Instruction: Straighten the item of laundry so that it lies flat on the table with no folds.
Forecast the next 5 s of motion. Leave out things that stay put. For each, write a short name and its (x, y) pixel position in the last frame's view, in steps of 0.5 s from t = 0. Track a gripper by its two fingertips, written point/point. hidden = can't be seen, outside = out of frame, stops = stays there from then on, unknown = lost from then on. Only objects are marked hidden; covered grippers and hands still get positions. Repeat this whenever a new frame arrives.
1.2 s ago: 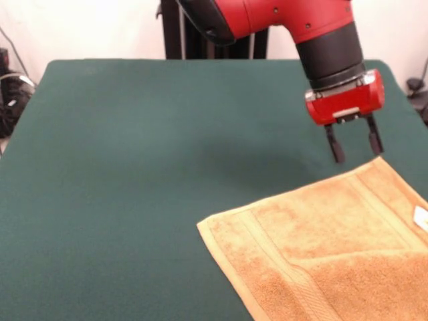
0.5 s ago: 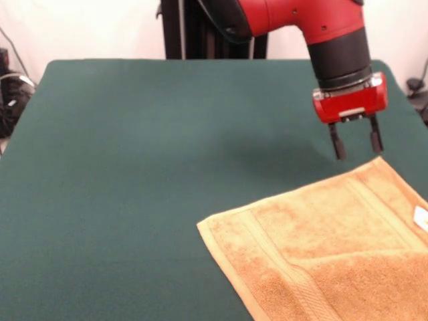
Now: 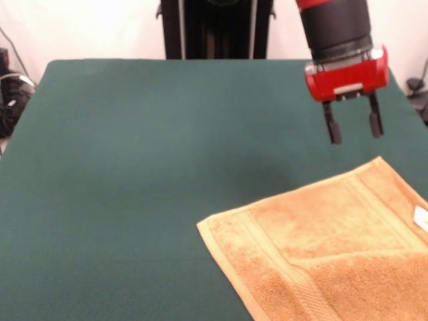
orange towel: (354, 262) (354, 262) (354, 262) (354, 262) (355, 264) (358, 271) (364, 282) stops
gripper: (378, 137)/(347, 143) (368, 100)/(332, 105) outside/(402, 176) outside/(400, 260) (347, 282)/(316, 278) (340, 301)/(309, 299) (355, 316)/(322, 318) (351, 309)/(319, 317) (348, 292)/(317, 302) (317, 261)/(288, 271) (312, 254)/(284, 264)

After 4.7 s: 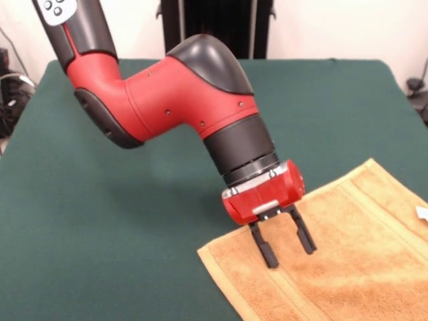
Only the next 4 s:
orange towel: (362, 281) (362, 281) (361, 280) (358, 275) (356, 268) (343, 259) (321, 248) (300, 238) (288, 230)
gripper: (313, 255)/(284, 265) (313, 253)/(284, 263) (310, 250)/(281, 260) (299, 235)/(271, 246) (299, 216)/(276, 226) (284, 206)/(262, 215) (258, 196)/(236, 203) (241, 188)/(218, 193) (230, 179)/(207, 183)

